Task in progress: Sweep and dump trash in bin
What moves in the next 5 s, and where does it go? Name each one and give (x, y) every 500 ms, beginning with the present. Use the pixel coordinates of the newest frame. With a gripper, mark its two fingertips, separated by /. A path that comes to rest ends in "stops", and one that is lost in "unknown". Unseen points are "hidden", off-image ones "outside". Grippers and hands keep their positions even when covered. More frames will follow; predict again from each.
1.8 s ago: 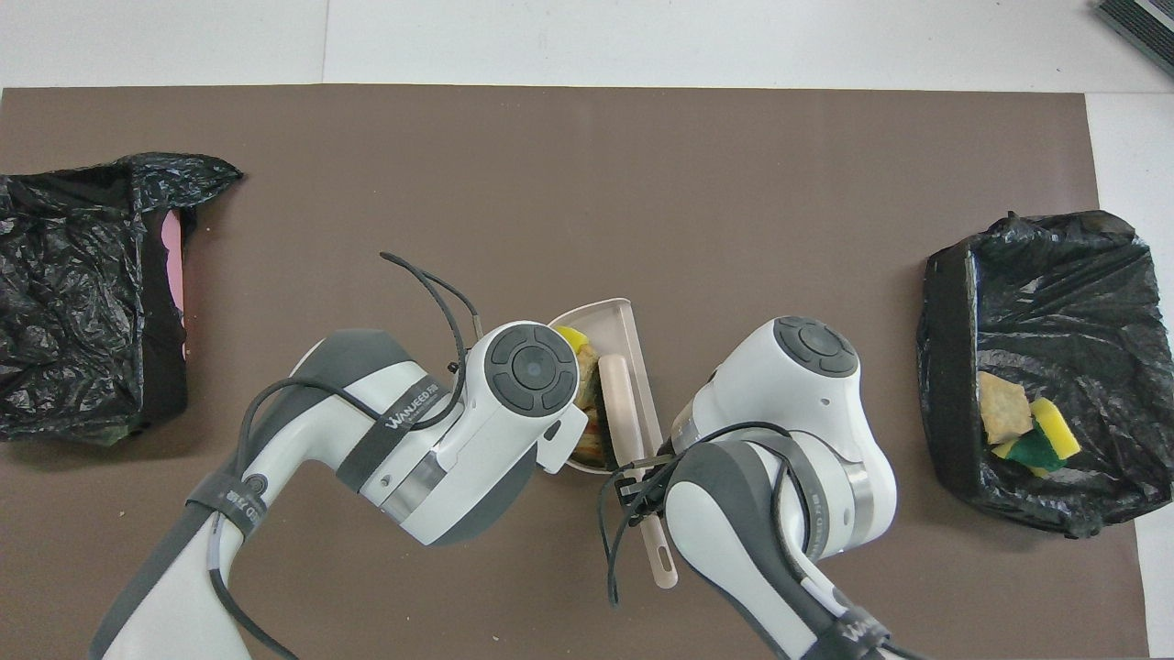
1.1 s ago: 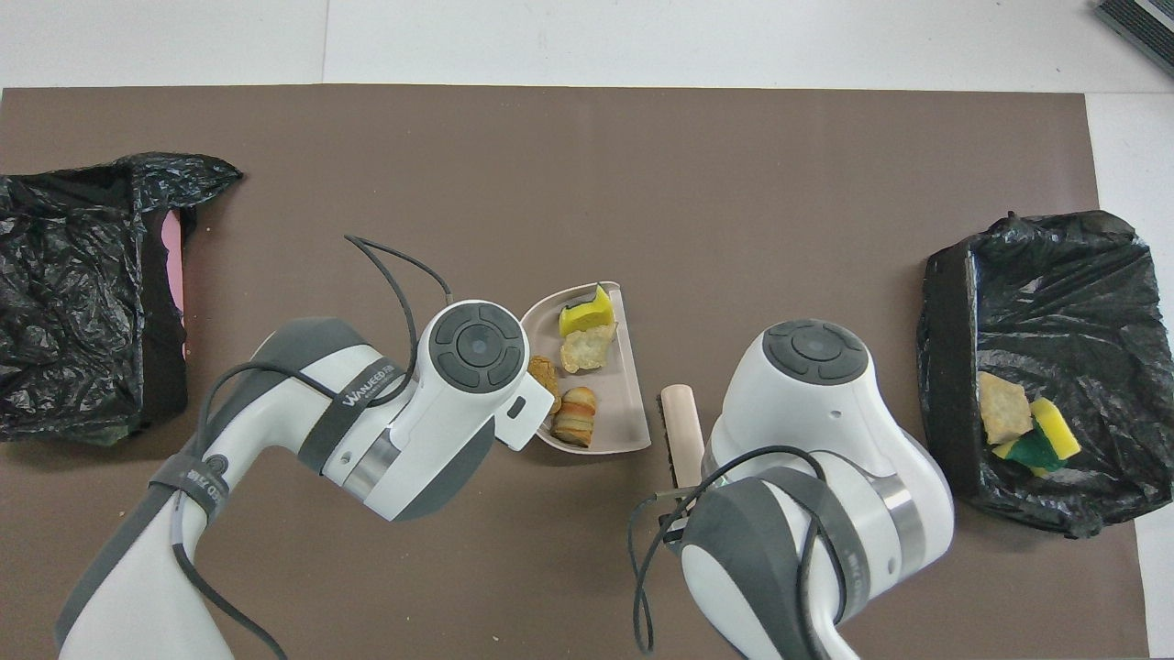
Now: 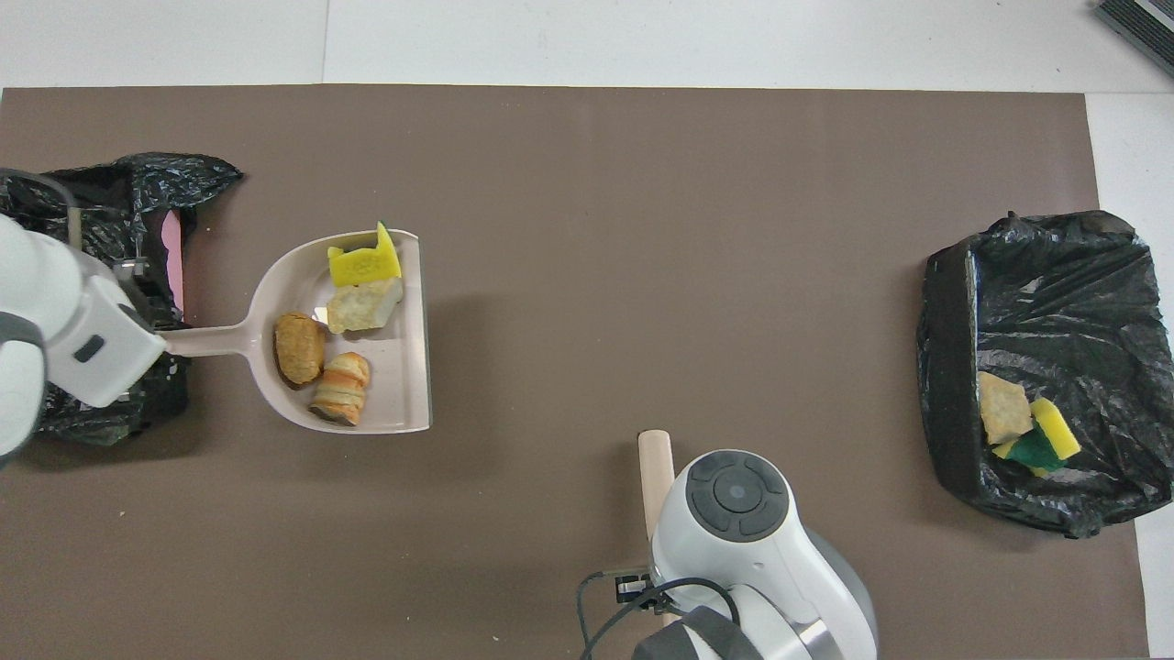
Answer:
beige dustpan: (328, 334) (87, 303) (23, 302) (4, 330) hidden (14, 333) (161, 294) (303, 259) (447, 238) (507, 242) (583, 262)
beige hand brush: (662, 537) (626, 560) (619, 563) stops
yellow sponge piece: (363, 260) (93, 230) (16, 232) (5, 264) (42, 286) (50, 286) hidden hidden (48, 288) stops
pale bread chunk: (363, 304) (109, 274) (20, 272) (15, 304) (90, 381) (90, 381) (90, 381) hidden (90, 381) stops
brown nugget: (299, 346) (52, 334) hidden hidden (35, 341) (39, 345) (39, 345) hidden (39, 345) stops
small striped croissant: (341, 387) (112, 362) (18, 363) (18, 372) (112, 323) (112, 323) (112, 323) hidden (112, 323) stops
robot's left gripper: (113, 358)/(112, 329) outside outside outside outside outside (1, 377)/outside (236, 364)/(207, 348) (434, 344)/(406, 339) (575, 358)/(550, 357) (615, 356)/(590, 355)
robot's right gripper: (671, 610)/(651, 611) (639, 625)/(620, 625) (635, 628)/(616, 629) (633, 628)/(614, 629) (647, 626)/(606, 630) (656, 609)/(587, 613) (685, 530)/(615, 524) (774, 472)/(697, 458) (898, 426)/(820, 392) (1019, 379)/(935, 337) (1083, 324)/(990, 292)

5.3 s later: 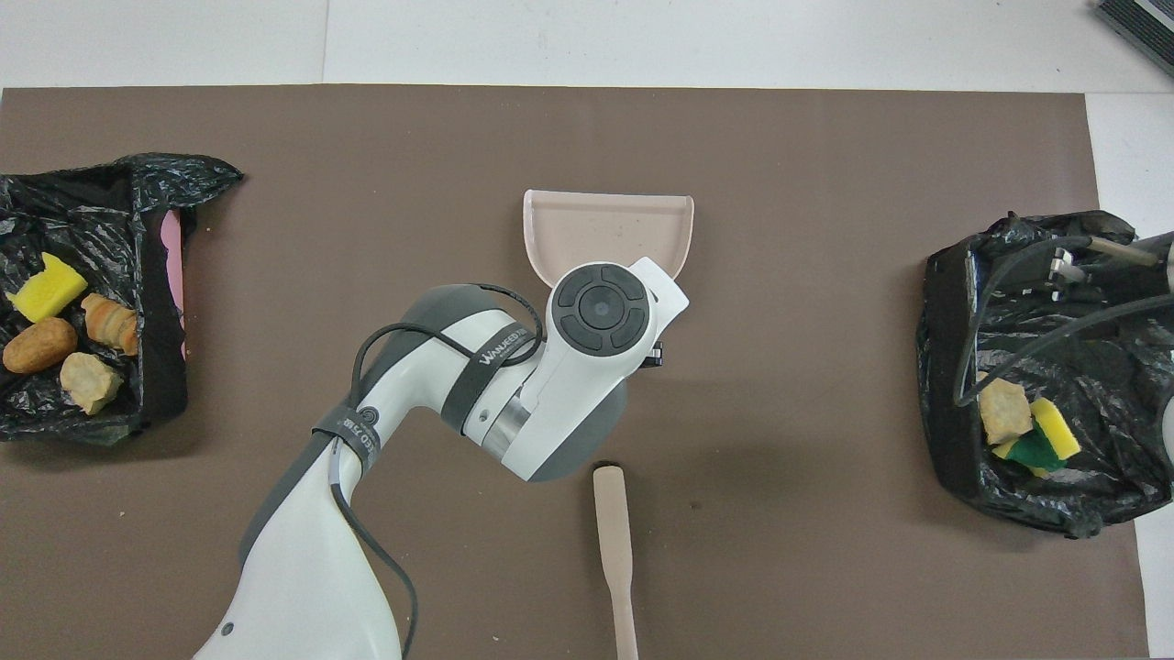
robot's left gripper: (623, 354)/(599, 353) (631, 358)/(584, 356) (611, 345)/(536, 346) (447, 333)/(353, 328) (261, 330)/(157, 317) (131, 305)/(16, 290) (107, 307)/outside (112, 327)/outside (114, 333)/outside stops
robot's right gripper: (1143, 308)/(1041, 287) outside/(1074, 306) outside/(1093, 277) outside/(1091, 300) outside/(1093, 327) outside/(1099, 317) outside/(1090, 329) outside/(1089, 345) stops

